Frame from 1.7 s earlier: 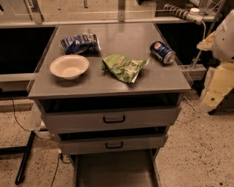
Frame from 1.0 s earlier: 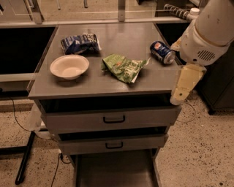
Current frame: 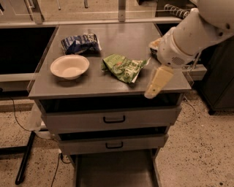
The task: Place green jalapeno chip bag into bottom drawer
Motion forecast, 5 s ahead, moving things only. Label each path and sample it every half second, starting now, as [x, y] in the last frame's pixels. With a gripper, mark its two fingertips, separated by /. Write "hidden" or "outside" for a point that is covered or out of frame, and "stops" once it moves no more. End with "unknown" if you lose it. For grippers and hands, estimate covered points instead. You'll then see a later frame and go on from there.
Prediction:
green jalapeno chip bag: [124, 68] [124, 68] [123, 68] [123, 68] [122, 68] [118, 67] [118, 66] [118, 68] [123, 75] [130, 85] [139, 97]
robot gripper: [148, 96]/[150, 45] [135, 90]/[137, 45] [128, 86]/[131, 49] [126, 83]/[127, 54] [123, 79]/[124, 60] [123, 72]/[123, 64] [123, 70]/[123, 65] [124, 71]/[124, 66] [129, 75]/[129, 70] [137, 83]/[137, 77] [149, 95]/[148, 88]

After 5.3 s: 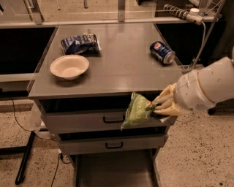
green jalapeno chip bag: [144, 111] [145, 116] [140, 122] [135, 137] [132, 150] [131, 160] [130, 160] [132, 164] [130, 169] [128, 173] [127, 173]
robot gripper: [154, 111]/[152, 104] [156, 117]/[155, 110] [150, 123]/[150, 117] [143, 138]/[142, 134] [140, 153]/[139, 148] [139, 162]/[138, 157] [138, 163]/[137, 158] [139, 165]/[139, 161] [136, 170]/[136, 166] [133, 175]/[133, 170] [132, 176]/[132, 171]

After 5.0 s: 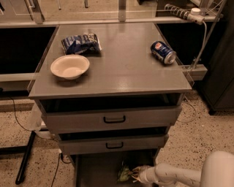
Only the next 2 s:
robot gripper: [132, 176]/[132, 171] [132, 176]/[133, 171] [132, 178]/[134, 168] [132, 183]/[136, 164] [132, 186]/[137, 161]

